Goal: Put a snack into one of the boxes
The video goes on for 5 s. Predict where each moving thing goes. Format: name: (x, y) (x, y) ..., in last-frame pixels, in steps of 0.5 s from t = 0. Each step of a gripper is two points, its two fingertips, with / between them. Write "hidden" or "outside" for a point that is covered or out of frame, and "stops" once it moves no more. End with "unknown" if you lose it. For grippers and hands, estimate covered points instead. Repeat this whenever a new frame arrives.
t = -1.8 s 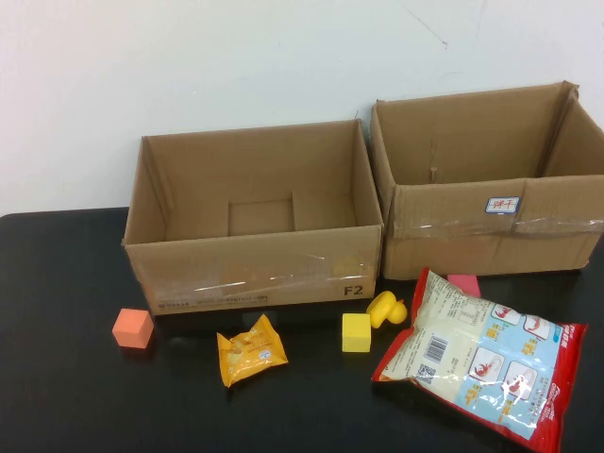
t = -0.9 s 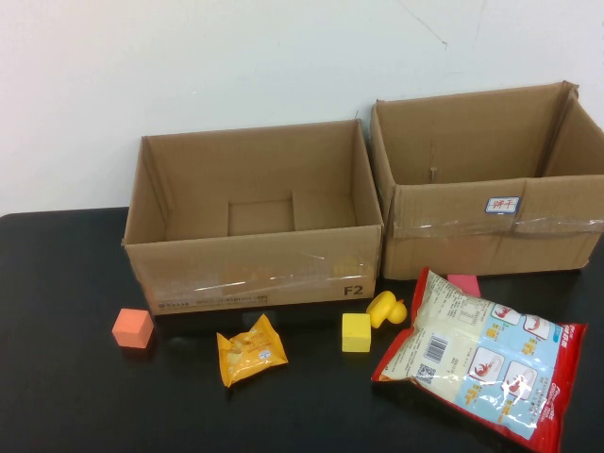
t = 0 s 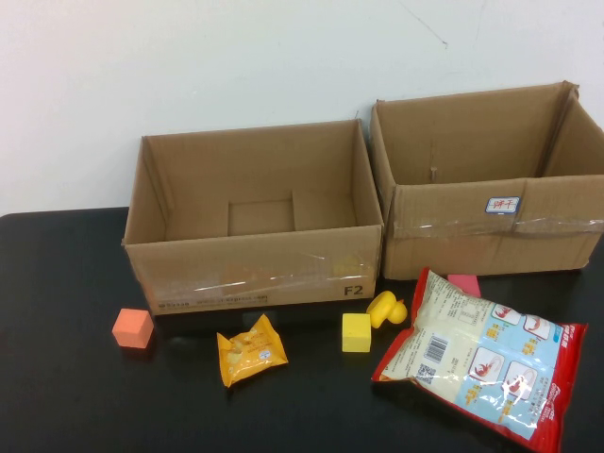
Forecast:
large red and blue snack bag: (485, 357) (485, 357) (485, 357) (485, 357) (485, 357) (485, 357) (485, 357) (485, 357) (480, 354) (477, 351) (463, 320)
robot's right gripper: outside outside outside outside outside outside (545, 290)/(550, 287) (499, 339)/(534, 310) (494, 342)/(513, 324) (495, 336)/(502, 330) (490, 295)/(491, 295)

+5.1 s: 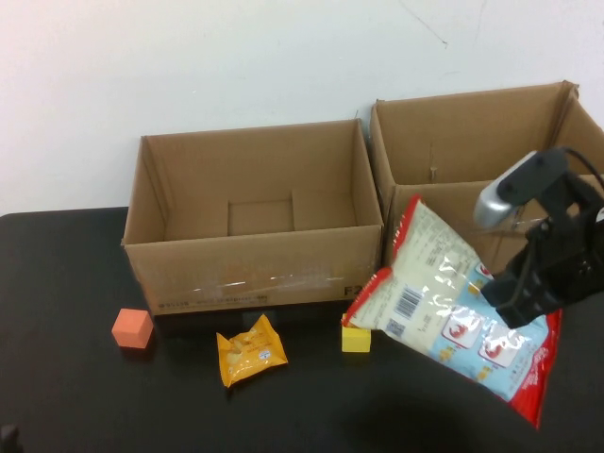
large red and blue snack bag: (459, 310) (364, 153) (260, 156) (272, 215) stops
small orange snack packet: (251, 352) (251, 352) (251, 352) (251, 352) (251, 352) (251, 352) (252, 353) (259, 362) (309, 318) (443, 113) (447, 195)
robot's left gripper: outside outside outside outside (106, 334)/(106, 334) (205, 324)/(251, 356) (237, 337)/(276, 367) (255, 359)/(262, 366) (284, 349)/(290, 352) (429, 51)/(437, 54) (380, 116)/(399, 131)
robot's right gripper: (488, 286)/(489, 285) (386, 98)/(386, 98) (271, 117)/(279, 109) (312, 75)/(337, 53) (551, 45)/(598, 13) (586, 316)/outside outside outside outside outside outside

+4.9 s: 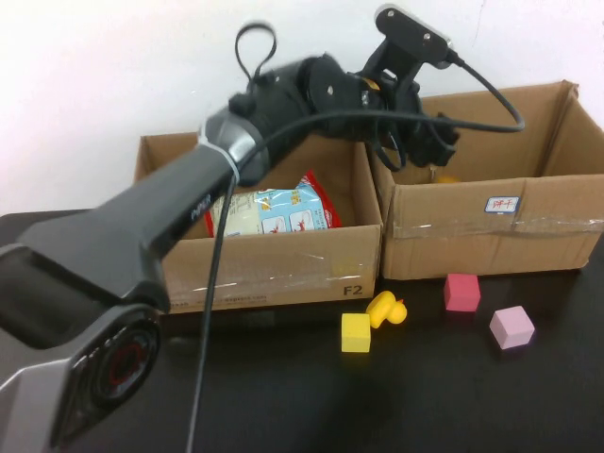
robot's left gripper: (395, 105)/(428, 129) (258, 19)/(258, 20) (80, 85)/(80, 85) (72, 175)/(73, 175) outside outside outside outside outside stops

